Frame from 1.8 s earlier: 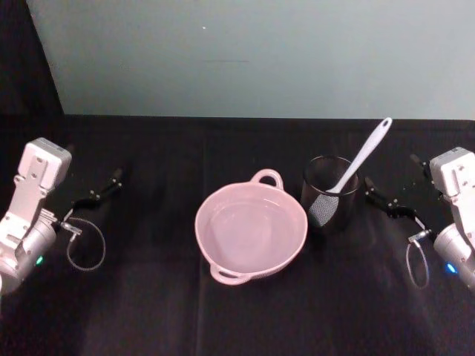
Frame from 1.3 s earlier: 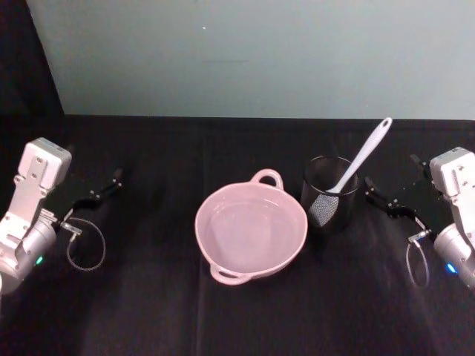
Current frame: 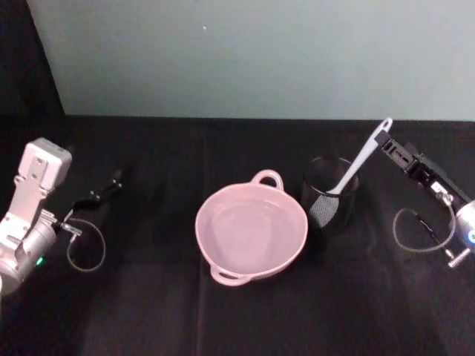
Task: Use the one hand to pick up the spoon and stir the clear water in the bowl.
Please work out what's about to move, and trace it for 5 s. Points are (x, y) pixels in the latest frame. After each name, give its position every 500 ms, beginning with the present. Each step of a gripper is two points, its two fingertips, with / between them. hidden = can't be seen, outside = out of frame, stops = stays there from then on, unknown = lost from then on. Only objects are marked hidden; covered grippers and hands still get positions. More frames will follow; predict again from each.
white spatula spoon: (350, 174) (350, 174) (350, 174) (347, 171) (349, 156) (353, 123) (353, 101) (353, 102) (353, 103) (298, 102) (265, 139)
robot's right gripper: (378, 136)/(405, 146) (373, 120)/(391, 139) (376, 122)/(387, 133) (380, 125)/(384, 128) (375, 110)/(378, 111) (371, 65)/(375, 64) (367, 42)/(372, 40) (367, 44)/(372, 42) (367, 44)/(372, 42) (306, 45)/(310, 42) (256, 77)/(261, 74)

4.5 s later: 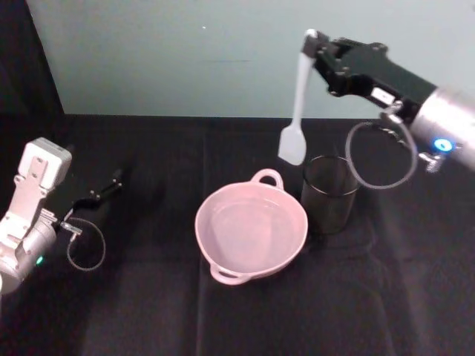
white spatula spoon: (298, 102) (265, 139) (237, 174) (239, 180) (237, 181) (231, 182) (246, 171) (261, 177) (244, 190) (235, 180) (268, 169)
robot's right gripper: (306, 45)/(310, 42) (256, 77)/(261, 74) (234, 130)/(238, 126) (237, 135)/(241, 131) (236, 135)/(241, 132) (227, 144)/(232, 140) (242, 126)/(246, 123) (269, 130)/(274, 127) (239, 153)/(244, 150) (229, 140)/(233, 137) (270, 122)/(275, 119)

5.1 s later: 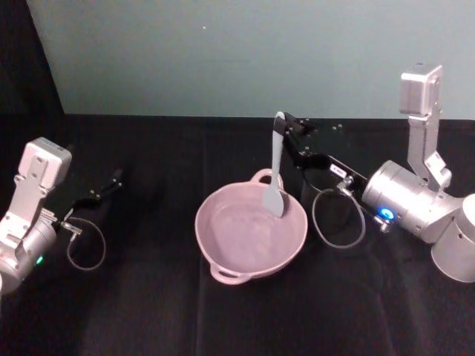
white spatula spoon: (275, 168) (262, 185) (230, 185) (252, 169) (269, 171) (251, 185) (232, 193) (245, 190) (257, 188) (249, 185) (236, 181)
robot's right gripper: (276, 123)/(280, 121) (259, 143)/(263, 140) (229, 142)/(233, 139) (245, 122)/(250, 119) (276, 126)/(281, 123) (248, 151)/(252, 148) (223, 146)/(227, 143) (261, 125)/(265, 123) (266, 142)/(271, 139) (226, 156)/(230, 153) (237, 137)/(242, 134)

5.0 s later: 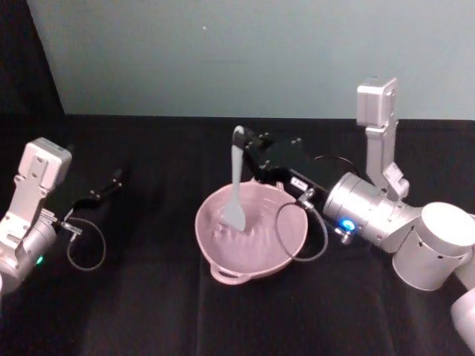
white spatula spoon: (236, 181) (278, 168) (255, 194) (223, 197) (248, 178) (263, 180) (241, 204) (226, 193) (260, 174) (245, 193) (236, 198)
robot's right gripper: (237, 137)/(242, 134) (283, 123)/(287, 121) (251, 153)/(255, 150) (220, 154)/(224, 150) (250, 128)/(255, 125) (278, 135)/(282, 132) (239, 161)/(243, 158) (224, 147)/(229, 144) (263, 130)/(267, 128) (252, 149)/(256, 146) (232, 155)/(236, 151)

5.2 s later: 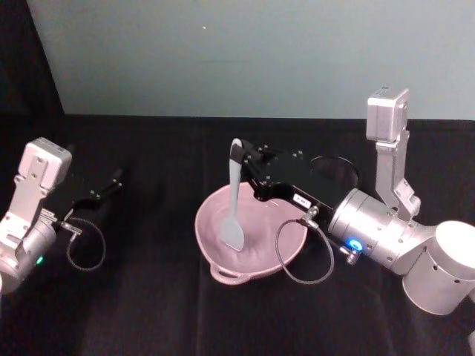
white spatula spoon: (234, 197) (268, 143) (319, 112) (343, 126) (344, 144) (346, 163) (348, 174) (350, 175) stops
robot's right gripper: (234, 151)/(238, 148) (274, 80)/(279, 77) (338, 50)/(344, 47) (355, 81)/(360, 79) (357, 114)/(361, 113) (363, 123)/(367, 124) (378, 127)/(392, 130) (372, 142)/(399, 146) (384, 179)/(425, 170) (390, 161)/(433, 147) (378, 176)/(418, 162)

